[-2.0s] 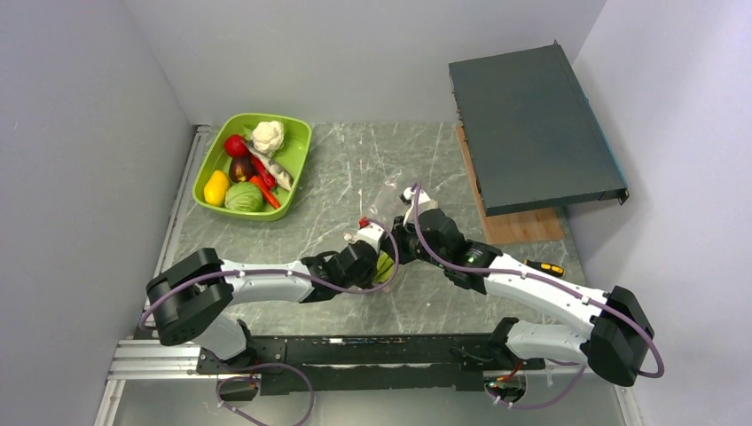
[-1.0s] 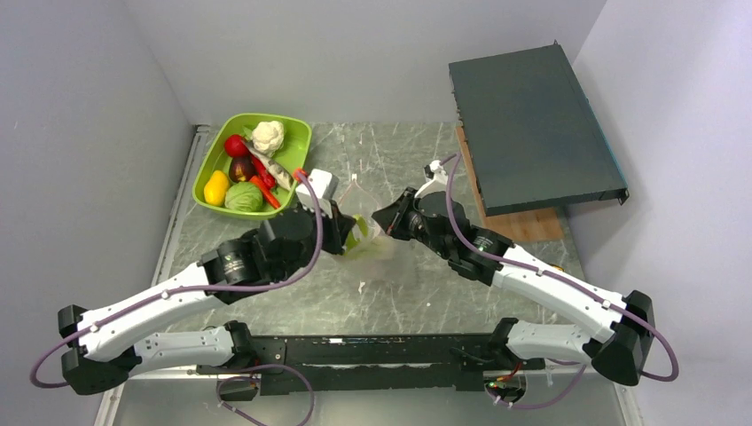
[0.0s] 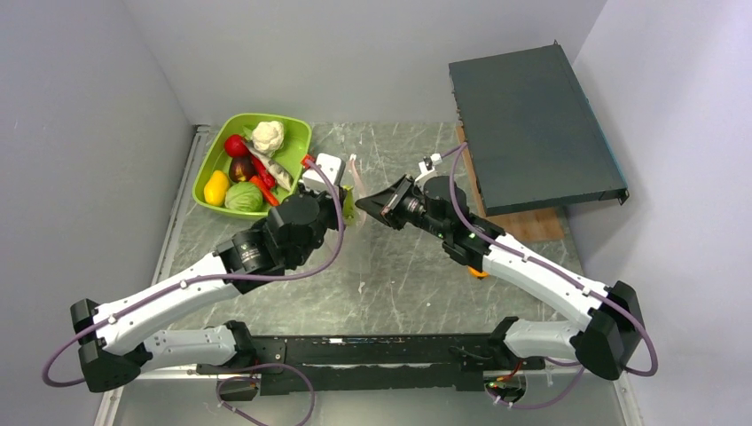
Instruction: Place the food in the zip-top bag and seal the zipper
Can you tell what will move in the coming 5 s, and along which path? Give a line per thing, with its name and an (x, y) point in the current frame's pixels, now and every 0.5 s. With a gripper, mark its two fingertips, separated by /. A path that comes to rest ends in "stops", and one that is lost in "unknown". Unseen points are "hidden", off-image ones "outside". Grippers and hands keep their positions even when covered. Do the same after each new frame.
clear zip-top bag: (355, 212) (355, 206) (361, 208) (361, 212) (363, 214) (373, 211) (394, 201) (391, 220) (385, 216) stops
green celery stalk: (348, 204) (349, 201) (352, 204) (353, 230) (358, 234) (369, 226) (390, 211) (397, 235) (394, 230) stops
robot's left gripper: (345, 189)/(345, 189) (343, 180)/(343, 180) (348, 186)/(348, 186) (342, 200)/(364, 207) (312, 196)/(344, 207) (347, 216)/(353, 217) (377, 191)/(377, 191) (353, 207)/(372, 213) (274, 189)/(311, 195) (217, 200)/(249, 186) (239, 169)/(261, 157)
robot's right gripper: (358, 201)/(358, 202) (355, 199)/(355, 200) (361, 202)/(362, 203) (366, 203)/(367, 204) (363, 190)/(363, 190) (371, 193)/(372, 193) (411, 168)/(412, 168) (397, 193)/(397, 193) (383, 190)/(384, 190) (378, 187)/(378, 187) (375, 187)/(375, 187)

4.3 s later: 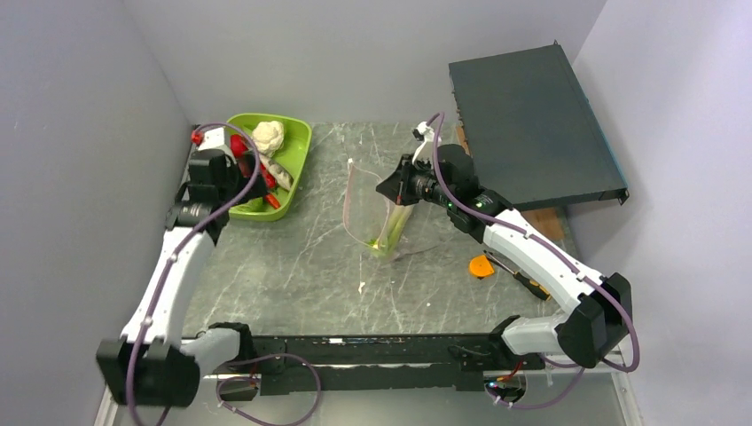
clear zip-top bag: (384, 215) (383, 215) (383, 215) (383, 215) (383, 215) (383, 215) (384, 212) (379, 211) (366, 226) (364, 235) (366, 239)
green celery stalk: (394, 229) (392, 229) (392, 229) (392, 229) (392, 229) (392, 229) (393, 227) (387, 228) (373, 243) (370, 252) (370, 256)
gray toy fish: (273, 168) (273, 168) (273, 168) (273, 168) (270, 168) (267, 168) (280, 160) (331, 232) (343, 252) (347, 246) (357, 245)
robot's left gripper: (228, 190)/(263, 180) (227, 181)/(252, 169) (258, 158)/(277, 145) (268, 170)/(277, 161) (274, 176)/(282, 167) (273, 174)/(273, 174) (281, 154)/(282, 154) (323, 254)/(325, 254) (335, 266)/(337, 266) (345, 252)/(346, 251) (342, 245)/(357, 229)
robot's right gripper: (378, 187)/(378, 187) (375, 186)/(376, 186) (374, 187)/(375, 187) (374, 187)/(375, 187) (374, 188)/(375, 187) (374, 188)/(375, 187) (377, 185)/(377, 185) (384, 176)/(384, 176) (364, 201)/(365, 201) (358, 209)/(358, 208) (351, 213)/(352, 212)

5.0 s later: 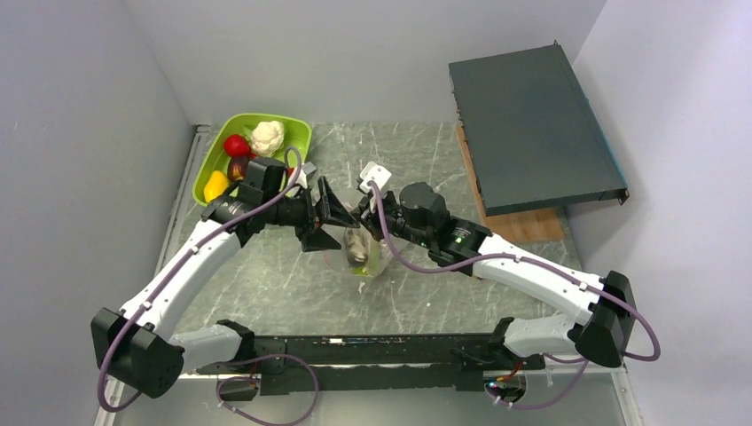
clear zip-top bag: (367, 239) (361, 231) (363, 231) (362, 207) (375, 209) (375, 216) (387, 219) (384, 222) stops
green celery stalk: (370, 257) (369, 241) (369, 240) (360, 222) (391, 228) (378, 225) (401, 235) (401, 241) stops
gray toy fish: (358, 245) (351, 238) (353, 238) (356, 214) (376, 219) (366, 223) (386, 230) (384, 231) stops
robot's left gripper: (340, 245)/(358, 226) (325, 234)/(337, 230) (313, 244)/(332, 238) (338, 189)/(338, 189) (343, 191)/(343, 191) (333, 200)/(336, 200) (290, 182)/(314, 182) (251, 199)/(279, 189) (227, 194)/(247, 177) (217, 167)/(242, 156) (231, 168)/(251, 161)
robot's right gripper: (351, 213)/(351, 212) (358, 197)/(359, 197) (359, 197)/(359, 196) (380, 177)/(381, 176) (387, 172)/(388, 172) (386, 184)/(386, 184) (403, 179)/(404, 179) (379, 194)/(380, 194) (376, 193)/(377, 193) stops

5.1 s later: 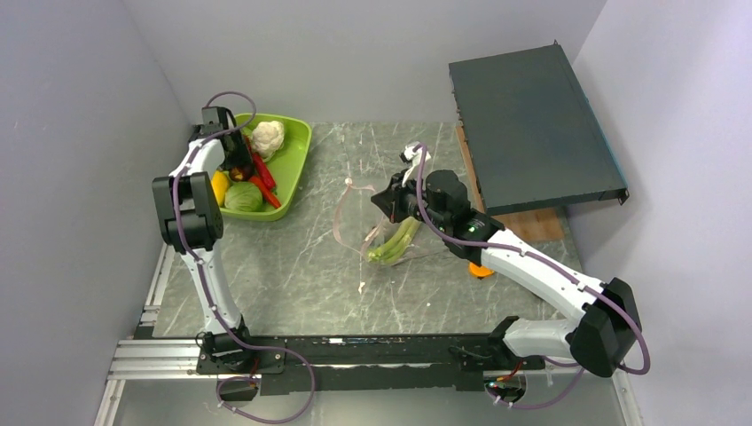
clear zip-top bag: (380, 224) (380, 224) (378, 223) (372, 220) (365, 226) (370, 230) (363, 226) (361, 216) (358, 205) (356, 207) (358, 213)
green celery stalk: (395, 241) (395, 241) (393, 240) (380, 237) (369, 240) (378, 247) (373, 247) (360, 239) (348, 231) (349, 233) (364, 239)
gray toy fish: (378, 231) (378, 231) (376, 230) (365, 227) (352, 231) (356, 234) (358, 233) (353, 229) (348, 224) (345, 223) (355, 227)
dark purple fruit: (241, 168) (236, 153) (300, 178) (345, 216) (354, 210) (359, 217) (377, 217) (373, 209) (367, 200) (360, 197) (368, 203)
robot's left gripper: (235, 167)/(248, 162) (228, 151)/(245, 143) (287, 176)/(303, 175) (339, 212)/(351, 215) (351, 206)/(364, 205) (347, 215)/(368, 212) (323, 206)/(338, 207) (307, 211)/(329, 211) (347, 190)/(347, 190) (338, 194)/(338, 194) (339, 190)/(339, 190)
robot's right gripper: (373, 197)/(373, 197) (374, 197)/(375, 196) (375, 193)/(376, 193) (371, 187)/(371, 187) (364, 188)/(364, 188) (364, 189)/(364, 189) (364, 189)/(364, 189) (364, 188)/(365, 188) (374, 184)/(375, 183) (368, 191)/(369, 191) (376, 179)/(376, 178)

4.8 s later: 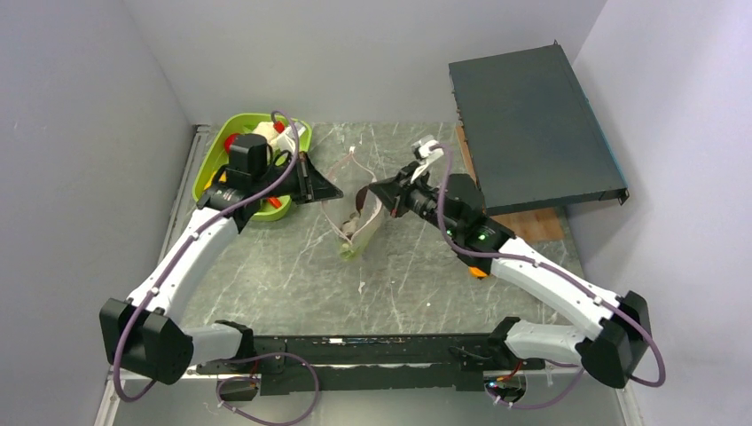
clear zip-top bag: (357, 211) (360, 219) (367, 215) (369, 217) (369, 218) (369, 218) (369, 218) (367, 218) (367, 219) (359, 217) (333, 210)
green celery stalk: (361, 237) (372, 245) (382, 239) (386, 239) (386, 240) (386, 239) (385, 239) (386, 239) (386, 238) (376, 237) (338, 242)
gray toy fish: (351, 225) (362, 233) (371, 227) (375, 228) (375, 228) (375, 228) (375, 228) (375, 228) (375, 228) (363, 228) (322, 234)
dark purple fruit: (367, 200) (370, 211) (380, 202) (382, 201) (383, 201) (383, 201) (383, 201) (383, 201) (383, 201) (372, 201) (323, 208)
yellow lemon-like fruit: (216, 188) (216, 188) hidden hidden (217, 189) (219, 190) (221, 191) (234, 183) (263, 173) (300, 186) (301, 178)
robot's left gripper: (342, 193)/(342, 193) (328, 205)/(337, 202) (283, 194)/(305, 192) (234, 197)/(268, 186) (208, 179)/(237, 166) (212, 185)/(236, 183) (222, 190)/(234, 189) (207, 152)/(224, 148) (256, 144)/(269, 141) (305, 167)/(312, 181) (304, 157)/(311, 175)
robot's right gripper: (370, 184)/(371, 184) (377, 187)/(377, 186) (384, 181)/(385, 181) (381, 186)/(381, 185) (380, 186)/(380, 185) (379, 185)/(380, 185) (378, 185)/(379, 185) (375, 189)/(375, 189) (368, 189)/(369, 189) (360, 184)/(360, 184) (345, 168)/(346, 168)

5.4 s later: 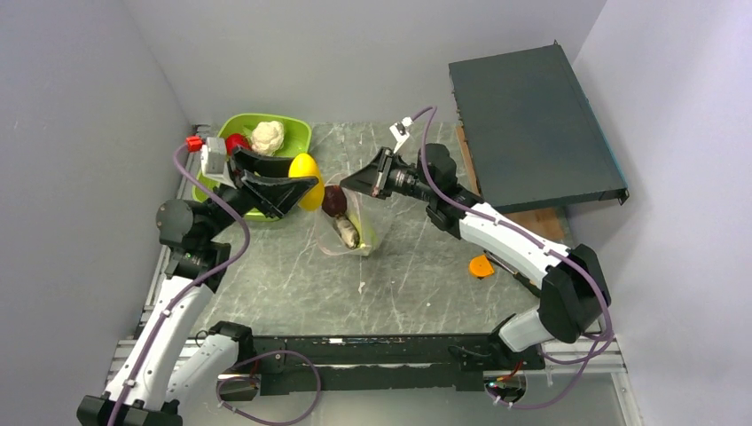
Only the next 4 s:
clear zip-top bag: (349, 215) (338, 211) (337, 208) (334, 202) (334, 200) (337, 199) (346, 198) (348, 203) (354, 201)
dark purple fruit: (334, 201) (328, 204) (328, 200) (326, 193) (325, 193) (330, 194) (341, 196) (345, 200) (356, 199)
yellow lemon-like fruit: (307, 181) (311, 178) (311, 173) (329, 204) (334, 213) (339, 215) (353, 220) (355, 223) (361, 221)
robot's left gripper: (308, 162)/(315, 176) (315, 160)/(325, 178) (308, 157)/(321, 174) (308, 156)/(331, 184) (275, 159)/(305, 162) (327, 198)/(327, 198) (340, 181)/(340, 181) (346, 184)/(346, 184) (344, 199)/(344, 199)
robot's right gripper: (341, 182)/(341, 182) (336, 168)/(336, 168) (335, 164)/(335, 164) (333, 155)/(333, 156) (334, 154)/(334, 154) (337, 156)/(337, 157) (371, 159)/(372, 159) (377, 174)/(377, 174) (376, 184)/(377, 184)

